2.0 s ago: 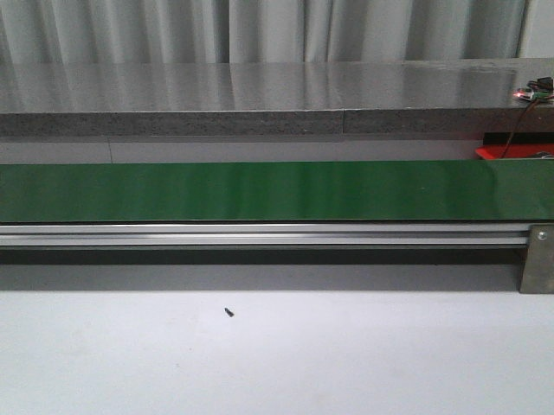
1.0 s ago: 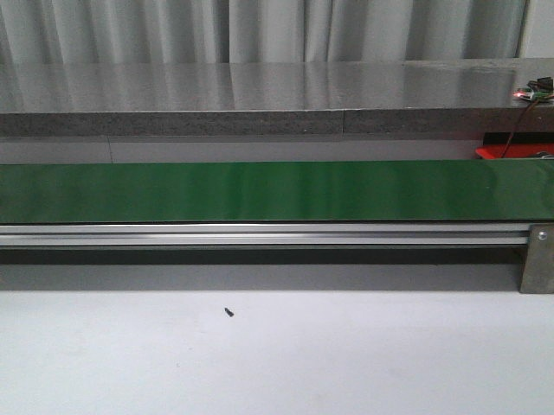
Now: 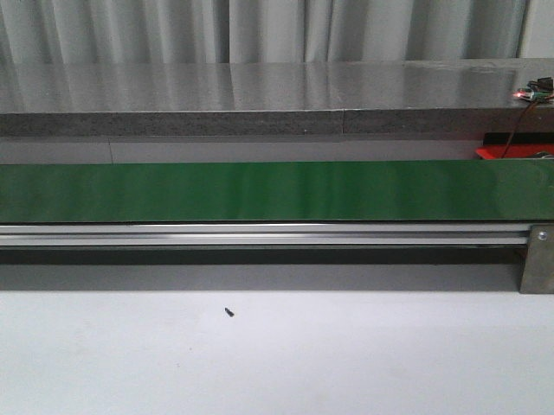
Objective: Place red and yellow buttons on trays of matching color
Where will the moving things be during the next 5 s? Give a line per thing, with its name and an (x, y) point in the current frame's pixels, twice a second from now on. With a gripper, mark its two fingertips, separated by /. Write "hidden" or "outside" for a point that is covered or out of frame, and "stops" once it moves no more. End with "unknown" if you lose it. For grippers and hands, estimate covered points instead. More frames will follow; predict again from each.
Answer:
red mushroom push button: hidden hidden hidden (25, 165) (54, 165) (86, 164) (117, 164) (148, 164) (179, 164) (211, 164) (242, 164)

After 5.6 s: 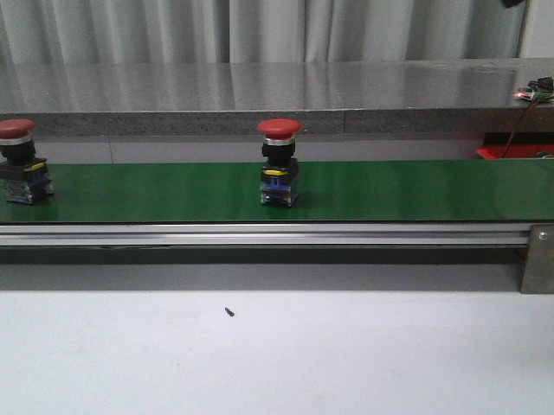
red mushroom push button: (279, 163) (309, 162) (339, 161) (410, 131) hidden hidden hidden hidden hidden hidden hidden
red mushroom push button: (22, 163) (52, 162) (82, 162) (112, 161) (143, 161) (174, 161) (205, 161) (237, 160) (271, 160) (302, 159) (332, 159)
robot's right gripper: (512, 3)/outside (342, 70)/(393, 68) (320, 140)/(362, 133) (365, 132)/(391, 127) (549, 71)/outside outside outside outside (495, 76)/(528, 73) (386, 100)/(405, 98) (324, 137)/(347, 130)

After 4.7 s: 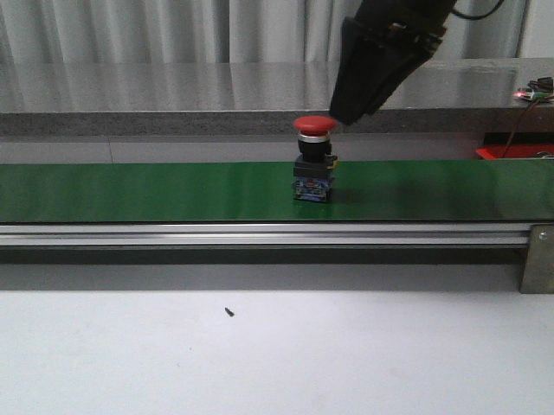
red mushroom push button: (314, 159) (344, 158) hidden hidden hidden hidden hidden hidden hidden hidden hidden
robot's right gripper: (350, 115)/(370, 110) (327, 144)/(342, 139) (402, 79)/(418, 76) outside outside outside outside outside outside outside outside

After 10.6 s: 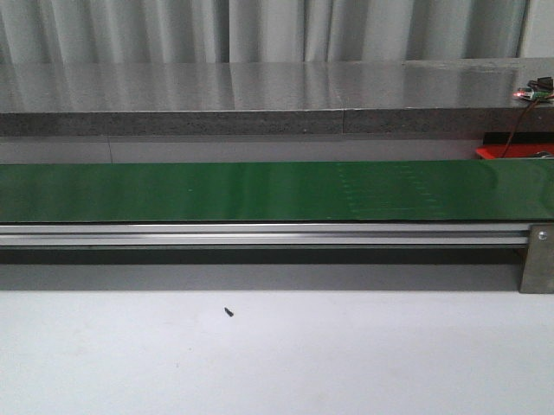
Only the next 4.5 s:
red mushroom push button: hidden hidden hidden hidden hidden hidden (4, 166) (21, 159) (51, 158) (68, 158)

